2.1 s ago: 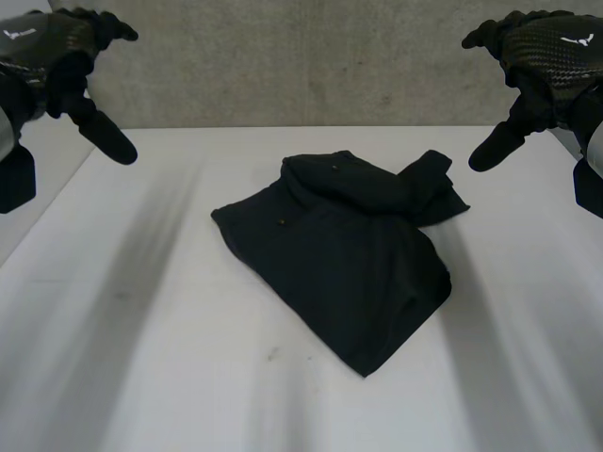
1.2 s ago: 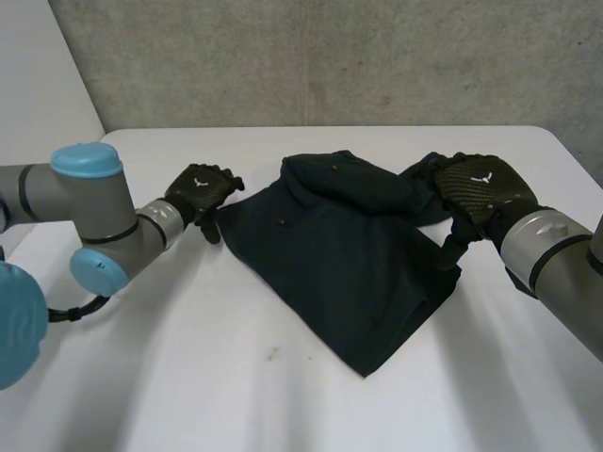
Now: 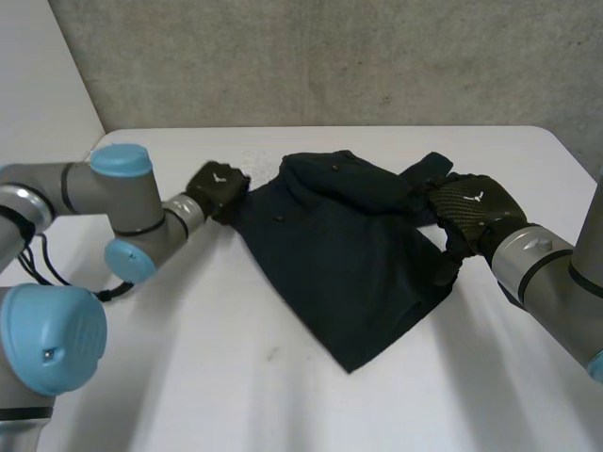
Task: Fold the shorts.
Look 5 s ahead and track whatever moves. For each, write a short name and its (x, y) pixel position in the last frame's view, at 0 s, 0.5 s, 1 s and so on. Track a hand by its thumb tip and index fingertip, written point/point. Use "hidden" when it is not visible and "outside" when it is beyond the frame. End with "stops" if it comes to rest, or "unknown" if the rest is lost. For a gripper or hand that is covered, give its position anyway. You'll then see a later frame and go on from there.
dark shorts: (346, 241) (114, 181) (260, 245) (323, 288) (322, 288) (318, 286) (318, 282) (313, 276) (301, 260) (289, 283) (289, 283)
left black robot hand: (227, 220)/(246, 195) outside (338, 230)/(383, 173) (318, 373)/(366, 288) (228, 397)/(255, 317) (230, 384)/(254, 323) (223, 360)/(240, 318) (209, 327)/(221, 294) (187, 277)/(201, 248) (163, 239)/(177, 221) (170, 234)/(182, 215)
right black robot hand: (437, 281)/(409, 193) (436, 281)/(408, 194) (468, 261)/(449, 175) (475, 309)/(446, 230) (460, 362)/(421, 298) (455, 347)/(429, 302) (454, 345)/(428, 302) (443, 355)/(412, 308) (436, 305)/(412, 267) (426, 272)/(405, 240) (414, 243)/(396, 214)

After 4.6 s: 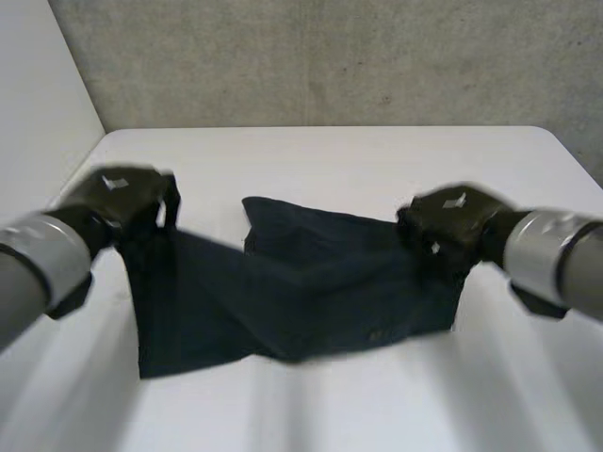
dark shorts: (286, 289) (290, 282) (291, 158) (292, 146) (317, 274) (322, 311) (316, 308) (312, 306) (311, 304) (320, 288) (330, 263)
left black robot hand: (158, 233)/(171, 217) (173, 235)/(184, 215) (182, 236)/(192, 214) (171, 261)/(183, 231) (176, 340)/(192, 302) (199, 302)/(221, 255) (224, 244)/(244, 209) (227, 255)/(242, 234) (203, 275)/(224, 228) (204, 261)/(227, 207) (223, 225)/(243, 190)
right black robot hand: (424, 267)/(403, 235) (412, 237)/(394, 209) (404, 218)/(388, 193) (402, 285)/(379, 247) (442, 357)/(408, 315) (464, 393)/(421, 346) (459, 386)/(421, 338) (457, 382)/(420, 333) (451, 358)/(417, 313) (445, 319)/(418, 278) (440, 276)/(419, 235)

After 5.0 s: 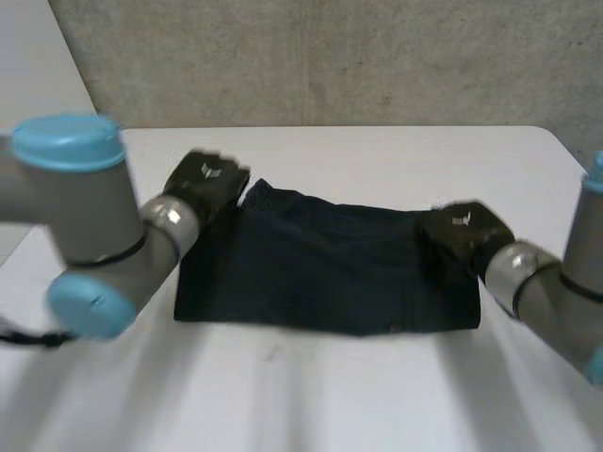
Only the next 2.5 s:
dark shorts: (330, 263) (333, 253) (337, 244) (339, 242) (337, 250) (335, 259)
left black robot hand: (223, 225)/(243, 190) (229, 251)/(250, 197) (234, 276)/(258, 203) (244, 277)/(268, 192) (260, 240)/(283, 154) (276, 202)/(298, 116)
right black robot hand: (440, 276)/(419, 235) (444, 284)/(427, 246) (448, 291)/(434, 256) (436, 281)/(424, 240) (400, 246)/(387, 182) (364, 210)/(350, 124)

